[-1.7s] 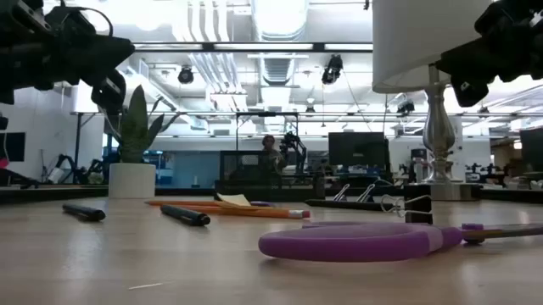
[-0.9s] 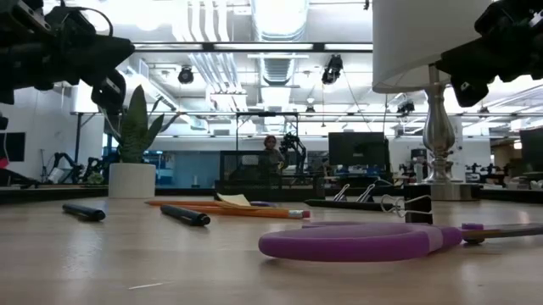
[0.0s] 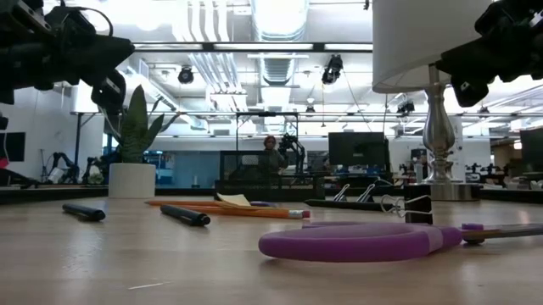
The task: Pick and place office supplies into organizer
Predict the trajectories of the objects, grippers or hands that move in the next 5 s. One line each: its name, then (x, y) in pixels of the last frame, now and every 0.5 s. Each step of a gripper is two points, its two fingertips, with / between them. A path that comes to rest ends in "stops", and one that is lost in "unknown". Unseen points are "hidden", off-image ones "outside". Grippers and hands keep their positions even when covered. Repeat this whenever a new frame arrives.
robot's right gripper: (438, 61)/(433, 67) (438, 61)/(433, 67) (431, 56)/(427, 62) (427, 31)/(425, 39) (400, 23)/(398, 34) (445, 90)/(444, 97) (467, 133)/(452, 142) (451, 179)/(433, 180) (441, 203)/(422, 200) (419, 208)/(405, 203) (410, 207)/(399, 203)

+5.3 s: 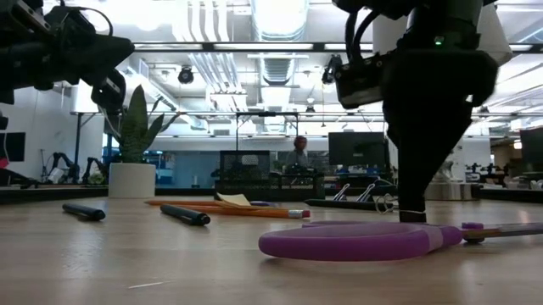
large black binder clip: (406, 205) (406, 205) (397, 203) (381, 201) (342, 185) (258, 138) (237, 154) (236, 164) (244, 171) (248, 179) (248, 184)
robot's right gripper: (405, 206)/(404, 205) (402, 208)/(404, 207) (402, 211)/(404, 211) (386, 205)/(387, 205) (352, 194)/(353, 194) (254, 127)/(255, 127) (245, 147)/(246, 148) (235, 156)/(236, 156) (252, 170)/(253, 171) (254, 172)/(257, 172) (247, 170)/(259, 172)

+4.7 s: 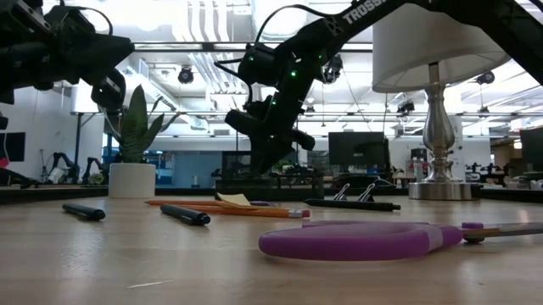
robot's right gripper: (251, 171)/(259, 173) (244, 164)/(256, 166) (317, 175)/(327, 174) (338, 180)/(335, 177) (352, 165)/(348, 164) (359, 179)/(353, 177) (358, 192)/(351, 188) (350, 192)/(343, 189) (351, 196)/(345, 193) stops

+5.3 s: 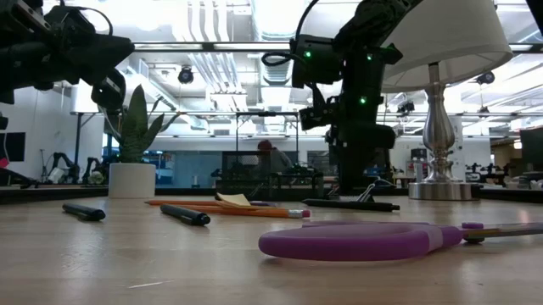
black binder clip: (333, 194) (325, 196) (325, 196) (324, 196) (323, 196) (322, 196) (320, 193) (318, 190) (269, 149) (245, 157) (229, 171)
robot's right gripper: (342, 194)/(341, 193) (338, 187)/(333, 183) (334, 187)/(325, 180) (333, 191)/(324, 186) (331, 192)/(324, 188) (327, 191)/(324, 188) (325, 190)/(323, 188) (320, 186)/(320, 186) (268, 139)/(268, 139) (239, 142)/(239, 142) (231, 162)/(231, 162)

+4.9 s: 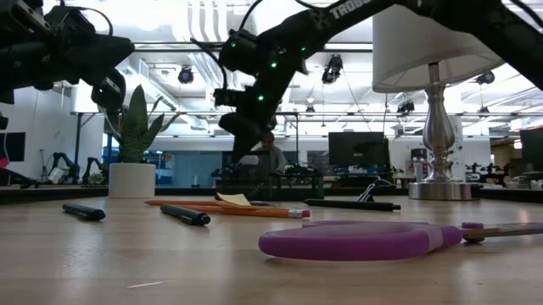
black binder clip: (228, 170) (231, 176) (232, 186) stops
black binder clip: (366, 196) (366, 196) (366, 196) (366, 196) (366, 196) (366, 196) (366, 196) (366, 197) (345, 187) (294, 155) (265, 145)
robot's right gripper: (233, 161)/(233, 161) (234, 167)/(235, 166) (253, 166)/(255, 163) (333, 173)/(333, 174) (366, 183)/(379, 185) (355, 188)/(368, 189) (366, 193)/(378, 193) (368, 193)/(372, 193) (354, 191)/(354, 191) (291, 148)/(291, 148) (262, 130)/(262, 130)

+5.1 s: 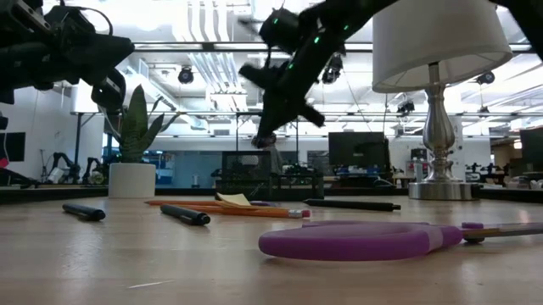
black binder clip: (259, 143) (245, 164) (251, 174) (251, 181) (251, 186) hidden hidden (251, 186) hidden hidden hidden
robot's right gripper: (258, 139)/(258, 139) (245, 158)/(245, 158) (249, 166)/(250, 166) (233, 161)/(246, 165) (265, 187)/(271, 187) (258, 193)/(265, 191) (260, 197)/(266, 192) (266, 207)/(274, 203) (252, 205)/(260, 204) (254, 208)/(258, 207) (253, 207)/(255, 206)

